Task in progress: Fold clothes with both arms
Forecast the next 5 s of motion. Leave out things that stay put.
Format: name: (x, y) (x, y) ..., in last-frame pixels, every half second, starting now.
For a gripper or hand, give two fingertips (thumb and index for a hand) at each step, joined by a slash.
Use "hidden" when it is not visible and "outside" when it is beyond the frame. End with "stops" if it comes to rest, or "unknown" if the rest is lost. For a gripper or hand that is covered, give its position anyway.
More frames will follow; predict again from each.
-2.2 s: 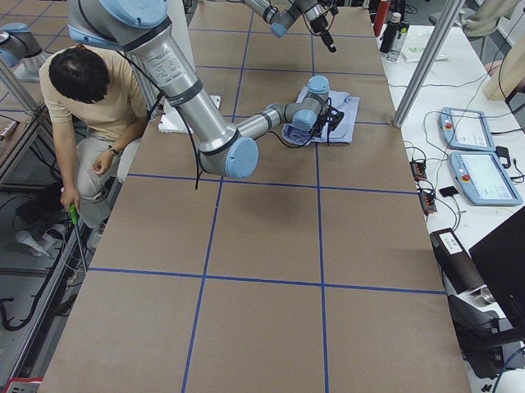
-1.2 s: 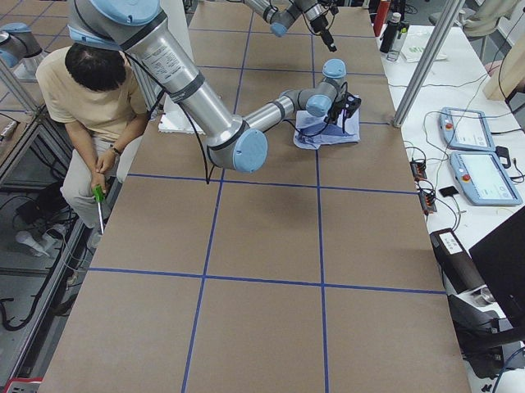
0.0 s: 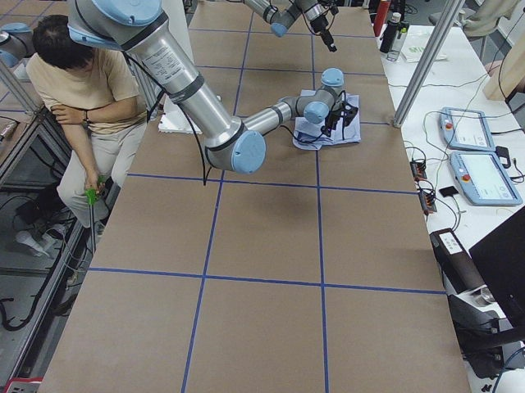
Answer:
hand on the right: (56, 107)/(52, 111) (65, 133)/(61, 137) (71, 138)/(67, 144) (74, 139)/(71, 146) (73, 134)/(69, 140) stops
robot's left gripper: (333, 51)/(335, 52) (333, 51)/(335, 52) (333, 51)/(335, 52) (333, 51)/(335, 52) (333, 51)/(335, 52) (333, 50)/(335, 51) (333, 50)/(335, 51) (332, 51)/(335, 51) (332, 51)/(334, 52) (328, 55)/(333, 55) (310, 75)/(317, 73)
robot's right gripper: (333, 130)/(328, 136) (330, 133)/(326, 139) (331, 135)/(327, 141) (332, 136)/(328, 140) (332, 136)/(330, 138) (332, 136)/(331, 137) (342, 129)/(342, 129) (351, 122)/(351, 122) (359, 120)/(359, 121) stops

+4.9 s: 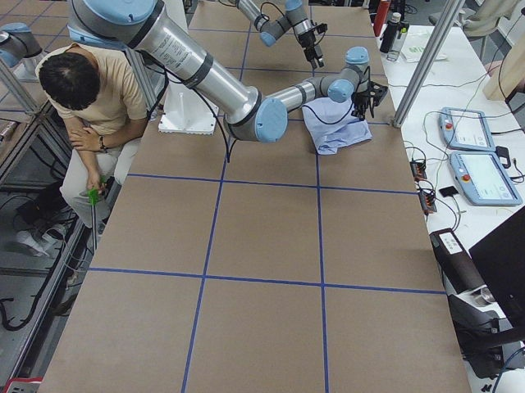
light blue shirt: (334, 122) (334, 122) (334, 122) (334, 122) (333, 122) (333, 123) (330, 122) (325, 122) (322, 120) stops
hand on the right: (75, 132)/(70, 138) (73, 125)/(68, 129) (71, 117)/(66, 121) (71, 112)/(66, 114) (75, 109)/(69, 112) (80, 109)/(74, 113) (83, 114)/(78, 119) (84, 125)/(80, 130) (82, 131)/(78, 135) (79, 132)/(74, 137) (78, 132)/(73, 137)
robot's left gripper: (312, 73)/(319, 71) (300, 89)/(306, 88) (302, 95)/(307, 95) (303, 97)/(307, 97) (305, 96)/(305, 96) (303, 94)/(303, 94) (295, 95)/(295, 95) (288, 97)/(288, 96) (287, 96)/(287, 96) (282, 88)/(286, 86) (278, 80)/(283, 77)
robot's right gripper: (362, 120)/(362, 120) (363, 121)/(363, 122) (363, 121)/(362, 121) (362, 121)/(362, 121) (363, 123)/(363, 123) (363, 123)/(363, 123) (363, 121)/(363, 121) (359, 116)/(359, 116) (355, 114)/(355, 114) (359, 108)/(357, 112) (364, 91)/(356, 105)

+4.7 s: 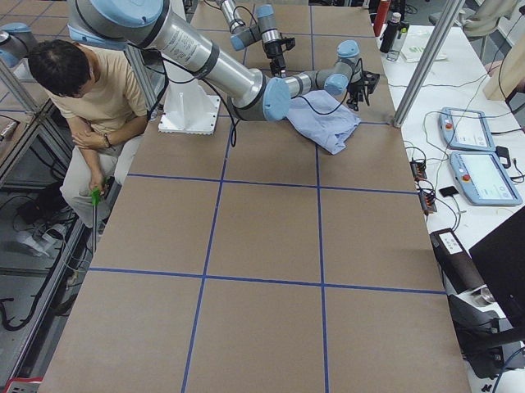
hand on the left: (102, 190)/(94, 193) (107, 189)/(99, 193) (111, 189)/(104, 194) (112, 190)/(105, 195) (112, 190)/(105, 195) outside outside outside outside outside outside
robot's left gripper: (279, 84)/(284, 81) (279, 77)/(282, 75) (286, 61)/(284, 63) (298, 37)/(293, 42) (301, 19)/(293, 25) (297, 13)/(290, 18) (293, 8)/(286, 13) outside/(292, 3) outside/(295, 2) stops
robot's right gripper: (361, 102)/(357, 111) (363, 90)/(353, 104) (349, 111)/(340, 126) (326, 142)/(321, 159) (308, 179)/(308, 199) (289, 207)/(289, 230) (280, 223)/(280, 248) (275, 239)/(273, 266) (277, 236)/(276, 263) (280, 231)/(279, 258) (281, 230)/(281, 257)

